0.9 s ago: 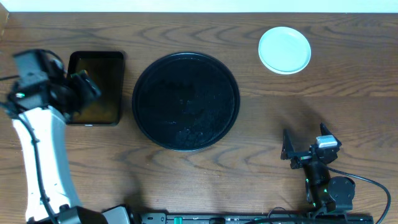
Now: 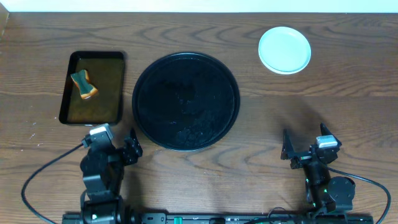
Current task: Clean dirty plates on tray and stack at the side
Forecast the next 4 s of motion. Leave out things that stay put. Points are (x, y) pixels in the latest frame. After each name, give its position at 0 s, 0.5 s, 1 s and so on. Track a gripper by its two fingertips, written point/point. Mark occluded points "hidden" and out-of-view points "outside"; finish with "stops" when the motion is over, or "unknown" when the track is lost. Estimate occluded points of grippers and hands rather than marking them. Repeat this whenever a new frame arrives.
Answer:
robot's left gripper: (109, 135)/(132, 128) (112, 130)/(136, 126) stops

